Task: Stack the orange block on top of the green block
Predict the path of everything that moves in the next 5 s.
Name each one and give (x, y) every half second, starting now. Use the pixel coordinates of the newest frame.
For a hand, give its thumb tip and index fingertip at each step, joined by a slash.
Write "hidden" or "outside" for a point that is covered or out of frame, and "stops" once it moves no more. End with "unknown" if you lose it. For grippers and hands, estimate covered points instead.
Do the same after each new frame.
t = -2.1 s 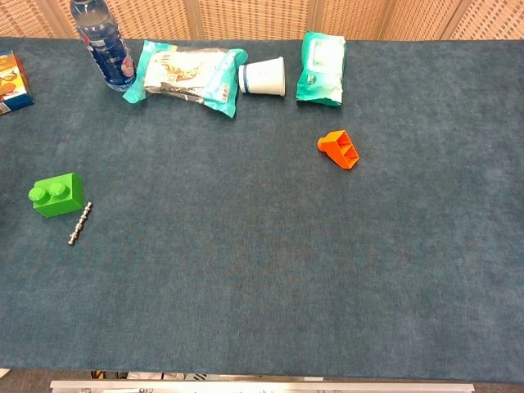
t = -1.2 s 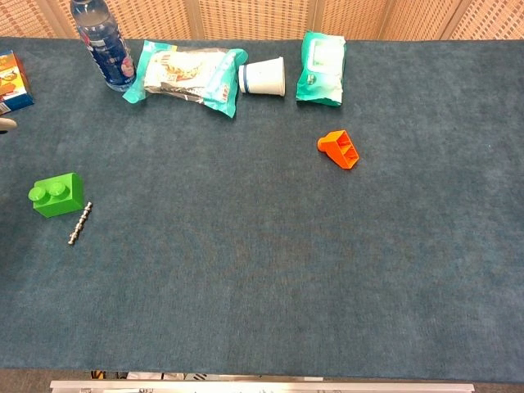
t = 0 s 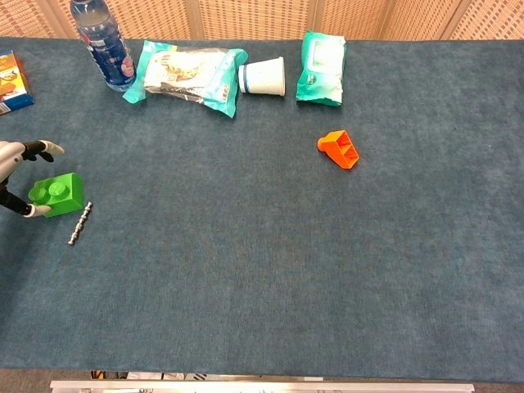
green block: (58, 195) (57, 193) (68, 181) (115, 160) (167, 159) (200, 167) (219, 173) (225, 176) stops
left robot hand: (50, 208)/(64, 151) (49, 209)/(57, 173) (60, 198)/(66, 162) (105, 176)/(114, 140) (157, 175)/(166, 139) (190, 182)/(199, 147) (210, 188)/(218, 153) (217, 191)/(225, 152) (209, 184)/(225, 117) (126, 150)/(132, 71) (5, 152)/(0, 74)

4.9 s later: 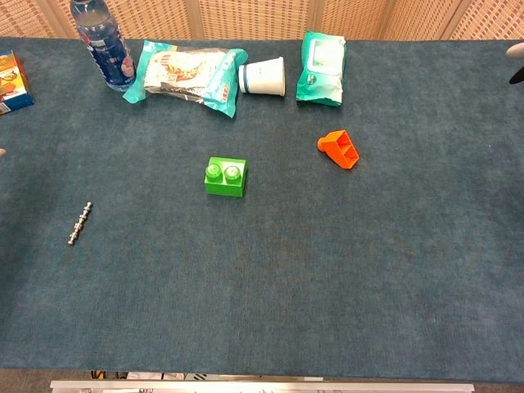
orange block: (339, 149) (339, 149) (339, 149) (339, 149) (339, 149) (339, 149) (344, 156) (351, 176) (345, 185) stops
right robot hand: (522, 135)/(507, 53) (454, 151)/(421, 73) (394, 156)/(350, 87) (362, 154)/(322, 92) (342, 160)/(304, 106) (346, 170)/(308, 117) (356, 181)/(315, 126) (369, 206)/(321, 147) (363, 216)/(308, 154) (368, 161)/(323, 109) (352, 167)/(306, 117)

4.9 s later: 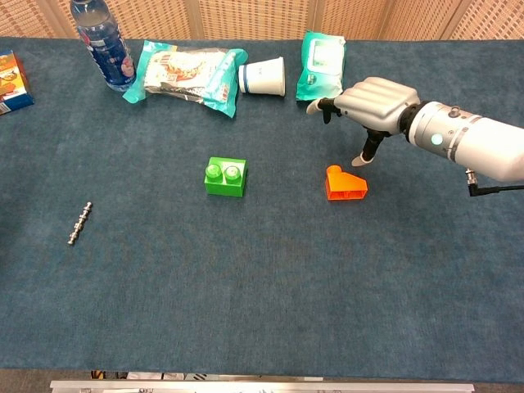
orange block: (345, 185) (342, 194) (338, 206) (338, 206) (338, 206) (338, 206) (337, 206) (341, 194) (356, 164) (359, 138) (350, 138)
right robot hand: (353, 163)/(308, 111) (349, 181)/(300, 138) (361, 210)/(305, 166) (359, 202)/(325, 174) (357, 201)/(333, 181) (355, 201)/(336, 185) (352, 200)/(337, 187) (355, 186)/(340, 174) (368, 152)/(351, 145) (370, 128)/(352, 122) (359, 128)/(341, 122)

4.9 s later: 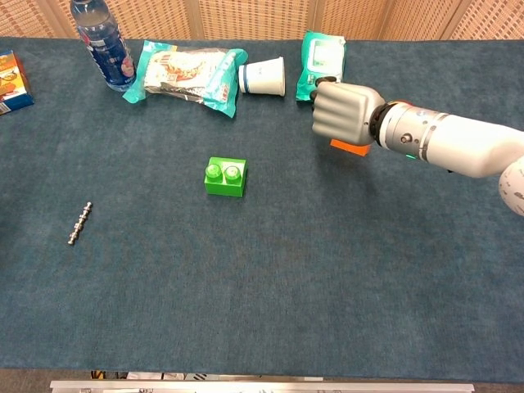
orange block: (351, 138) (346, 138) (346, 142) (346, 142) (346, 142) (346, 142) (346, 142) (340, 153) (333, 168) (327, 178) (323, 182)
right robot hand: (360, 128)/(342, 122) (355, 129)/(337, 123) (357, 133)/(301, 125) (368, 134)/(305, 94) (366, 149)/(317, 90) (361, 157)/(324, 98) (359, 171)/(324, 113) (349, 193)/(307, 137) (345, 205)/(295, 149) (335, 214)/(282, 159) (324, 215)/(271, 160)

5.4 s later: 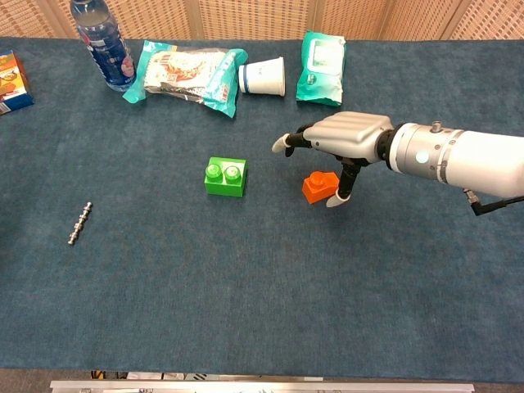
green block: (226, 176) (226, 176) (226, 176) (226, 176) (226, 176) (226, 176) (226, 176) (226, 176) (225, 176) (220, 176) (215, 177)
orange block: (321, 187) (321, 187) (321, 187) (316, 185) (301, 184) (283, 195) (274, 192) (267, 178) (262, 163) (250, 151) (234, 141)
right robot hand: (327, 205)/(273, 151) (345, 203)/(307, 168) (334, 198)/(308, 173) (324, 192)/(305, 174) (309, 190)/(290, 173) (291, 200)/(272, 184) (282, 198)/(264, 180) (274, 185)/(259, 165) (269, 171)/(254, 150) (257, 160)/(244, 138) (241, 150)/(226, 127)

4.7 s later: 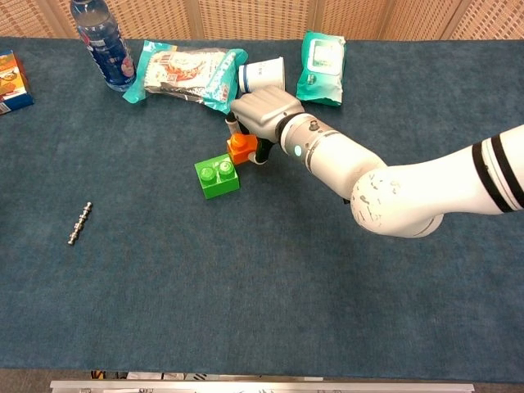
orange block: (243, 148) (228, 136) (211, 155) (213, 159) (214, 162) (215, 164) (214, 165) (211, 165) (210, 167) (212, 170) (213, 172)
right robot hand: (251, 156)/(237, 135) (235, 146)/(219, 122) (220, 162)/(202, 140) (222, 166)/(204, 144) (223, 168)/(205, 146) (224, 170)/(206, 148) (222, 172)/(204, 150) (220, 173)/(202, 150) (219, 174)/(201, 151) (221, 177)/(203, 154) (222, 180)/(204, 157)

